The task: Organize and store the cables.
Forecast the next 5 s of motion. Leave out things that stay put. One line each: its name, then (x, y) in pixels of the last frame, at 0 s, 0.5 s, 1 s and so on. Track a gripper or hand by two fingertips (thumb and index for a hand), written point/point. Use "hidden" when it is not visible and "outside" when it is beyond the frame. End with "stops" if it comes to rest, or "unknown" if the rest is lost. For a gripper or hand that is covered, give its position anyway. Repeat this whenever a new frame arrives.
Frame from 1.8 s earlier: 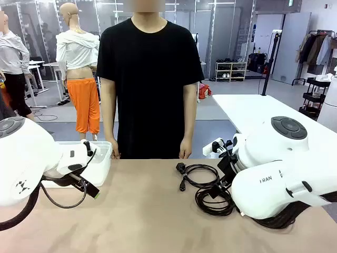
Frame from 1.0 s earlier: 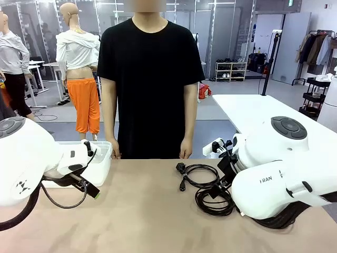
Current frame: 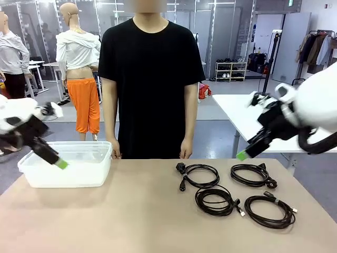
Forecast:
coiled black power cable: (253, 176) (253, 176) (253, 176) (253, 176) (253, 176) (252, 176) (247, 171) (225, 143) (195, 102) (206, 99) (225, 98)
hand on the left: (120, 157)/(117, 159) (122, 156)/(119, 159) (124, 156)/(121, 159) (132, 154)/(129, 157) (141, 153)/(138, 155) (142, 148)/(139, 150) (141, 149)/(137, 151) (164, 136)/(164, 141) (203, 111)/(209, 122) (225, 99)/(222, 104) (242, 92)/(242, 97)
hand on the right: (181, 157)/(185, 159) (183, 156)/(187, 159) (185, 156)/(189, 159) (212, 153)/(218, 155) (239, 149)/(246, 151) (255, 164)/(264, 165) (253, 169)/(262, 170) (227, 143)/(231, 144) (191, 106)/(186, 107) (218, 96)/(220, 102) (231, 87)/(236, 92)
robot's left gripper: (64, 168)/(55, 156) outside outside stops
robot's right gripper: (250, 144)/(240, 157) (299, 141)/(294, 153) outside/(330, 147) outside/(328, 147) outside/(329, 148) outside/(329, 148) outside/(329, 148) outside/(329, 148) outside/(329, 148) outside/(329, 148) (331, 136)/(321, 145)

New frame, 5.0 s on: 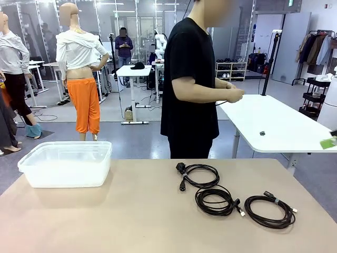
coiled black power cable: (225, 98) (254, 98) hidden hidden hidden hidden hidden hidden hidden hidden hidden
hand on the left: (242, 92)/(242, 97) (253, 122)/(256, 124) (257, 135)/(262, 135) (257, 133)/(262, 134) (255, 124)/(260, 125) (251, 111)/(255, 112) (247, 97)/(250, 99) (247, 95)/(251, 97) (247, 95)/(252, 98) (255, 92)/(259, 96) (256, 92)/(259, 96)
hand on the right: (231, 87)/(236, 92) (245, 91)/(250, 94) (250, 92)/(256, 95) (250, 92)/(256, 95) (249, 92)/(255, 95) (248, 92)/(254, 94) (247, 91)/(252, 93) (247, 91)/(252, 94) (247, 92)/(252, 94) (250, 89)/(256, 93) (252, 88)/(257, 92)
robot's right gripper: (331, 136)/(321, 145) (259, 125)/(247, 132) (229, 135)/(212, 143) (230, 135)/(212, 143) (230, 135)/(212, 143) (227, 139)/(210, 147) (213, 156)/(193, 160) (201, 167)/(181, 168) (201, 172)/(180, 172) (197, 175)/(178, 175) (192, 178)/(180, 177)

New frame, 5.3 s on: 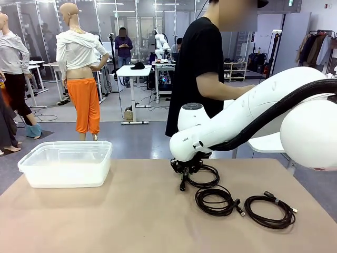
coiled black power cable: (199, 176) (200, 177) (199, 169) (196, 170) (191, 174) (166, 189) (148, 202) (146, 203) stops
hand on the left: (256, 92)/(260, 96) (252, 99)/(256, 103) (261, 131)/(265, 133) (234, 100)/(239, 104) (216, 99)/(220, 102) (204, 96)/(208, 100) (189, 95)/(191, 99) (175, 101)/(177, 102) (161, 106)/(163, 104) (159, 106)/(162, 104) (157, 107)/(161, 104)
hand on the right: (253, 87)/(258, 92) (247, 90)/(253, 94) (245, 91)/(250, 95) (235, 93)/(238, 98) (223, 95)/(223, 100) (208, 95)/(208, 100) (193, 95)/(192, 100) (180, 98)/(180, 103) (167, 100)/(167, 105) (163, 102)/(164, 107) (163, 104)/(164, 108)
robot's right gripper: (187, 177)/(185, 177) (188, 176)/(185, 176) (187, 165)/(183, 164) (182, 166)/(178, 166) (182, 166)/(178, 166) (151, 185)/(147, 185) (132, 199)/(128, 199) (137, 197)/(119, 197) (142, 187)/(121, 186) (173, 167)/(149, 168) (205, 167)/(185, 170)

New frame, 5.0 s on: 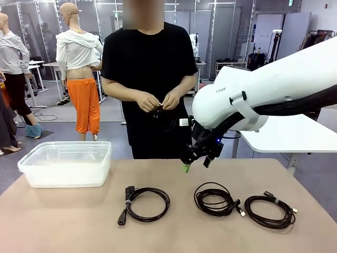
coiled black power cable: (164, 117) (166, 111) (173, 108) (179, 107) (181, 109) (184, 110) stops
hand on the left: (157, 107)/(161, 104) (158, 98)/(162, 96) (168, 95)/(172, 96) (176, 93)/(179, 97) (178, 94)/(180, 98) (179, 96)/(181, 100) (179, 94)/(181, 98) (181, 96)/(182, 99) (184, 96)/(185, 99) (184, 99)/(184, 103) (185, 101)/(185, 104)
hand on the right: (163, 104)/(164, 108) (162, 99)/(163, 103) (173, 96)/(172, 100) (181, 94)/(179, 98) (182, 95)/(180, 99) (183, 94)/(181, 100) (184, 92)/(182, 98) (184, 94)/(183, 97) (187, 94)/(185, 98) (187, 98)/(185, 104) (187, 100)/(186, 105)
robot's left gripper: outside outside outside outside outside outside outside outside (10, 167)/(0, 162) (56, 174)/(39, 170) (75, 186)/(55, 181)
robot's right gripper: (205, 167)/(185, 170) (204, 167)/(184, 172) (205, 165)/(186, 170) (250, 143)/(240, 151) (309, 154)/(303, 162) outside outside stops

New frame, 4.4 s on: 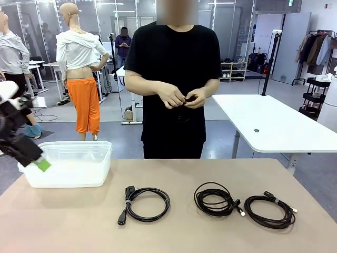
coiled black power cable: (144, 204) (144, 204) (144, 204) (144, 204) (144, 204) (144, 204) (144, 204) (144, 204) (144, 204) (145, 200) (135, 184)
coiled black power cable: (184, 109) (185, 110) (186, 111) (187, 112) (193, 106) (190, 113) (199, 129) (218, 152) (230, 172) stops
hand on the left: (184, 99)/(184, 102) (184, 100)/(185, 104) (185, 102)/(186, 105) (185, 104)/(187, 106) (186, 101)/(186, 107) (185, 112)/(185, 117) (183, 127)/(179, 136) (160, 141)/(158, 145) (152, 137)/(150, 140) (159, 142)/(157, 147) (157, 154)/(153, 158)
hand on the right: (186, 98)/(185, 104) (187, 99)/(186, 105) (188, 100)/(186, 105) (189, 102)/(187, 106) (202, 98)/(192, 107) (196, 112)/(200, 120) (206, 128)/(214, 132) (220, 147)/(228, 150) (227, 161)/(236, 165) (222, 151)/(239, 157) (214, 140)/(219, 144)
robot's left gripper: (47, 170)/(31, 165) (75, 188)/(55, 182) (75, 187)/(55, 182) (97, 190)/(72, 192) (131, 191)/(105, 194) (141, 195)/(117, 197) (140, 196)/(116, 198) (132, 202)/(125, 203) (129, 204)/(129, 204) (132, 199)/(127, 199) (121, 175)/(116, 176)

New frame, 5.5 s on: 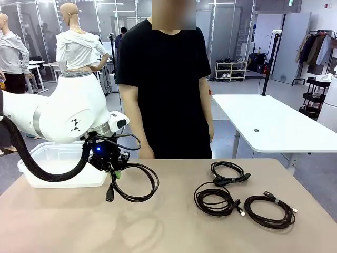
coiled black power cable: (132, 182) (124, 175) (86, 154) (80, 155) (74, 156) (74, 161) (74, 166) stops
coiled black USB cable: (216, 200) (216, 200) (216, 200) (197, 186) (177, 172) (183, 148) (203, 117) (226, 94) stops
hand on the left: (153, 158)/(149, 162) (165, 157)/(162, 161) (187, 157)/(193, 159) (181, 160)/(186, 162) (174, 163)/(179, 164) (182, 137)/(181, 142) (200, 110)/(196, 116) (223, 96)/(223, 100) (234, 91)/(239, 96) (235, 93)/(238, 97) (232, 93)/(236, 97)
hand on the right: (210, 139)/(211, 142) (210, 140)/(210, 143) (207, 142)/(207, 146) (206, 142)/(207, 146) (205, 142)/(206, 146) (200, 136)/(197, 142) (208, 116)/(202, 125) (229, 92)/(226, 100) (237, 90)/(237, 95) (236, 90)/(238, 95) (232, 90)/(236, 95)
robot's left gripper: (118, 176)/(114, 176) (111, 170)/(106, 171) (72, 148)/(68, 149) (56, 142)/(52, 142) (63, 149)/(60, 149) (65, 158)/(57, 158) (69, 153)/(51, 154) (68, 152)/(50, 154) (68, 153)/(51, 154) (68, 153)/(51, 154) (68, 149)/(52, 151)

